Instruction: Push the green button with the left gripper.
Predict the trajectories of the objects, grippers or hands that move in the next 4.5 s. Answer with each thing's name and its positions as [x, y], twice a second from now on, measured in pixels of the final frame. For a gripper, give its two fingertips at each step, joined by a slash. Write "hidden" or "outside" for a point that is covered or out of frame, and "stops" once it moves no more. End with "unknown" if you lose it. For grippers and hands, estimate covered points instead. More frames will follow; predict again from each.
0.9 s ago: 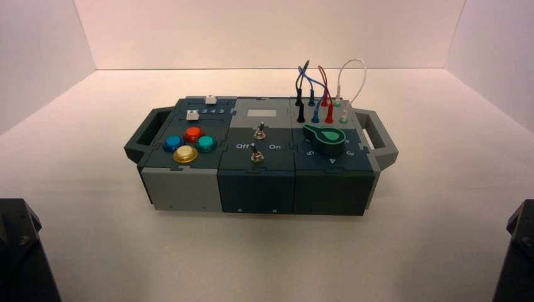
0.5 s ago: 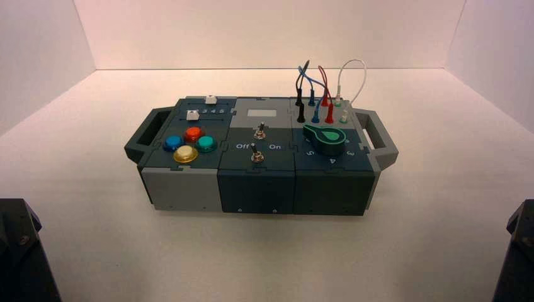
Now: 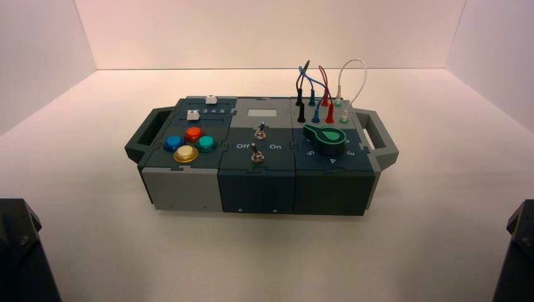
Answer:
robot's left gripper: outside outside [137, 8]/[138, 9] [179, 54]/[179, 54] [204, 106]/[204, 106] [208, 124]/[208, 124] [210, 135]/[210, 135] [213, 137]/[213, 137] [210, 140]/[210, 140] [214, 142]/[214, 142]
robot's right gripper: outside outside [362, 19]/[362, 19] [353, 28]/[353, 28] [352, 31]/[353, 31] stops

